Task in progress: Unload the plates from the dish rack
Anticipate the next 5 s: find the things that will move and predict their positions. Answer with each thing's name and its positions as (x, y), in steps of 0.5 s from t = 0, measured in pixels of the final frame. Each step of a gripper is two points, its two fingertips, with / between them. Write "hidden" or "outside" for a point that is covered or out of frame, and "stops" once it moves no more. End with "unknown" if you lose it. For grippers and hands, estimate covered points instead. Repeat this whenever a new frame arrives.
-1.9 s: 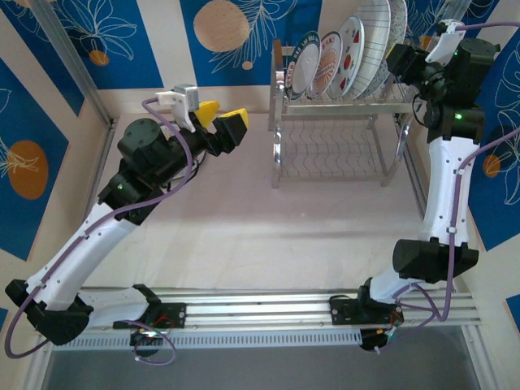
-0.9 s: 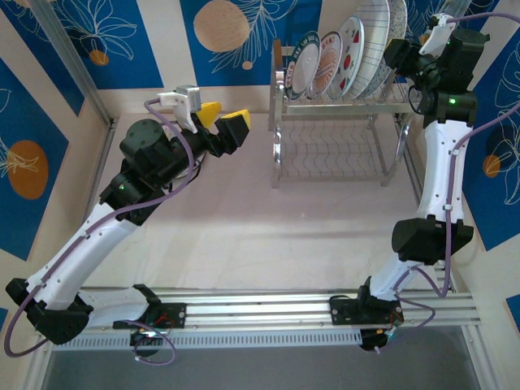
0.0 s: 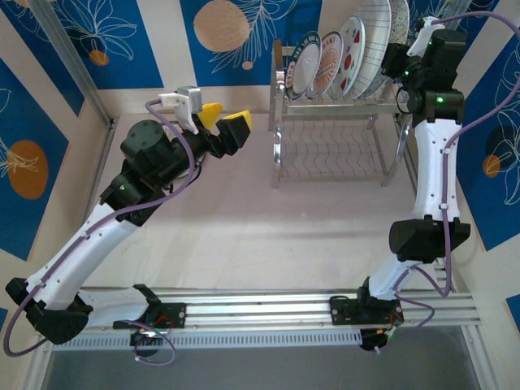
blue speckled white plate: (382, 44) (383, 43) (394, 37) (403, 33) (434, 40) (440, 63) (428, 115) (393, 161) (355, 178) (333, 176) (325, 175)
robot's left gripper: (222, 106)/(248, 113) (222, 105)/(248, 113) (217, 93)/(243, 101) (216, 84)/(243, 92) (226, 77)/(251, 87) (243, 82)/(262, 90) (268, 127)/(281, 123) (283, 177)/(297, 168) (291, 194)/(303, 182) (296, 191)/(304, 180) (296, 182)/(299, 176)
robot's right gripper: (388, 49)/(393, 50) (390, 50)/(394, 51) (400, 47)/(402, 47) (419, 44)/(422, 45) (450, 48)/(453, 49) (455, 77)/(458, 79) (450, 127)/(453, 129) (416, 169)/(418, 171) (378, 182)/(379, 184) (356, 178)/(357, 180) (351, 176)/(351, 178)

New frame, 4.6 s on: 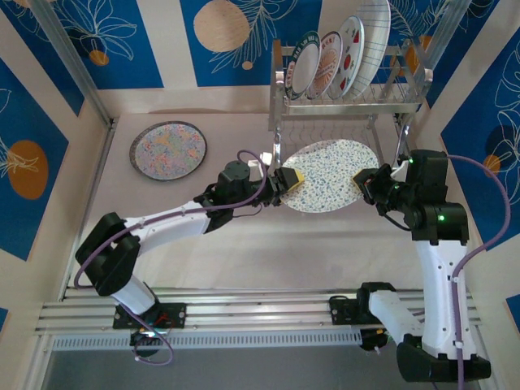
blue speckled white plate: (328, 175) (324, 174) (318, 171) (298, 171) (268, 166) (237, 161) (210, 162) (192, 170) (173, 167) (164, 158) (166, 156)
robot's left gripper: (297, 189)/(303, 179) (296, 181)/(298, 175) (291, 176)/(293, 173) (273, 171)/(274, 167) (249, 167)/(249, 164) (215, 165)/(215, 162) (187, 170)/(187, 167) (175, 180)/(175, 176) (157, 178)/(156, 174) (150, 169)/(149, 165) (153, 167)/(153, 163)
robot's right gripper: (355, 177)/(356, 179) (350, 177)/(351, 179) (346, 172)/(348, 178) (339, 172)/(345, 182) (325, 171)/(333, 179) (305, 168)/(315, 170) (277, 179)/(290, 168) (274, 177)/(290, 162) (273, 178)/(290, 161) (271, 178)/(288, 162) (267, 177)/(284, 162)

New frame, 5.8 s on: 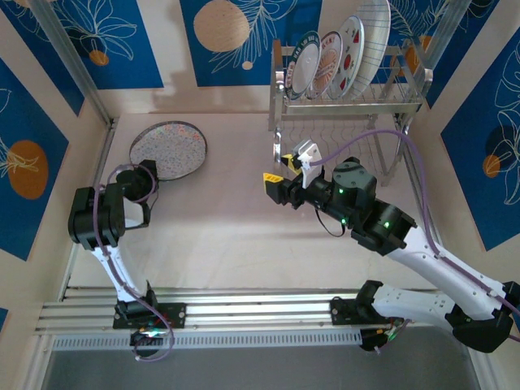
robot's left gripper: (154, 165)/(153, 161) (154, 168)/(152, 158) (154, 172)/(153, 159) (154, 172)/(154, 158) (154, 172)/(155, 156) (154, 174)/(156, 158) (154, 176)/(156, 161) (153, 178)/(155, 162) (150, 170)/(153, 154) (152, 156)/(157, 137) (194, 128)/(209, 113)
robot's right gripper: (265, 175)/(282, 160) (265, 175)/(283, 160) (266, 174)/(284, 159) (267, 173)/(285, 159) (268, 172)/(286, 158) (268, 171)/(286, 158) (269, 171)/(288, 158) (270, 170)/(289, 158) (270, 170)/(289, 158) (285, 147)/(307, 137) (372, 89)/(397, 94)

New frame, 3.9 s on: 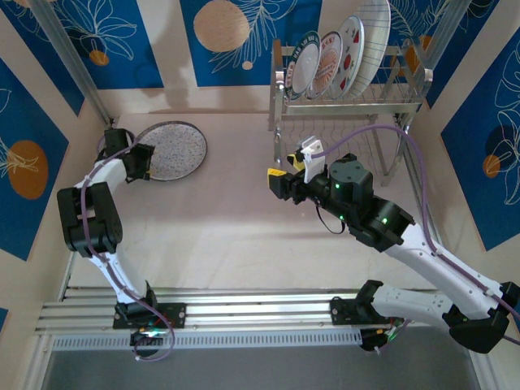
white plaid plate: (366, 46) (366, 46) (366, 46) (366, 46) (366, 46) (366, 45) (366, 45) (367, 45) (372, 43) (385, 40) (397, 37)
robot's left gripper: (150, 170)/(153, 154) (148, 161)/(152, 142) (186, 133)/(199, 117) (204, 109)/(226, 109) (210, 115)/(233, 119) (198, 111)/(224, 116) (198, 111)/(225, 116) (198, 111)/(224, 116) (196, 110)/(223, 115) (189, 99)/(215, 104) (195, 94)/(220, 100)
robot's right gripper: (270, 170)/(289, 158) (277, 159)/(297, 148) (365, 95)/(390, 98) (376, 73)/(397, 78) (376, 53)/(393, 58) (370, 52)/(383, 56) (368, 49)/(379, 52) (371, 48)/(377, 49) (374, 48)/(377, 49) (379, 40)/(382, 40) (396, 37)/(399, 37)

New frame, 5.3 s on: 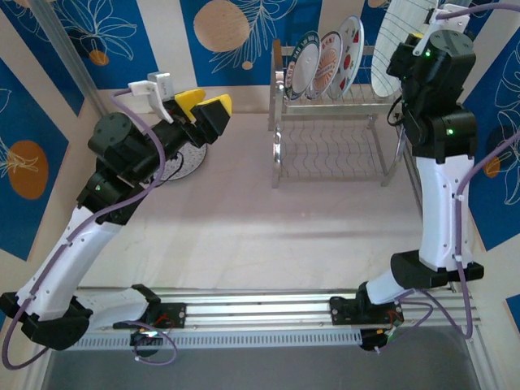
white plaid plate: (405, 35) (407, 69) (392, 110) (369, 148) (343, 160) (328, 161) (320, 162) (314, 164) (292, 160) (254, 148) (228, 145)
robot's left gripper: (205, 92)/(228, 97) (227, 99)/(248, 105) (263, 133)/(280, 134) (281, 177)/(295, 168) (289, 181)/(299, 169) (292, 179)/(298, 168) (293, 174)/(296, 168) (289, 169)/(290, 167) (268, 165)/(268, 164) (233, 157)/(233, 156) (208, 155)/(208, 154)
robot's right gripper: (418, 38)/(422, 38) (423, 73)/(427, 74) (417, 117)/(420, 118) (392, 149)/(394, 151) (367, 162)/(368, 164) (352, 160)/(353, 162) (344, 163)/(345, 165) (342, 164)/(345, 171) (333, 164)/(341, 175) (316, 161)/(327, 167) (304, 156)/(317, 158)

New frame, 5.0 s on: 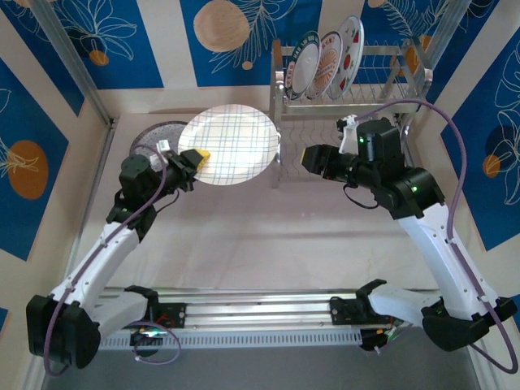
white plaid plate: (228, 145) (205, 156) (182, 167) (167, 165) (163, 159) (165, 155) (167, 151) stops
robot's left gripper: (207, 155)/(207, 154) (182, 165)/(182, 163) (168, 179)/(168, 178) (155, 178)/(155, 177) (153, 172)/(153, 170) (154, 167)/(154, 165) (156, 164)/(156, 162) (157, 162)/(157, 160) (159, 161)/(159, 159) (159, 160)/(159, 155) (161, 167)/(162, 156)
robot's right gripper: (304, 155)/(316, 158) (275, 156)/(290, 146) (251, 176)/(267, 155) (234, 178)/(259, 148) stops

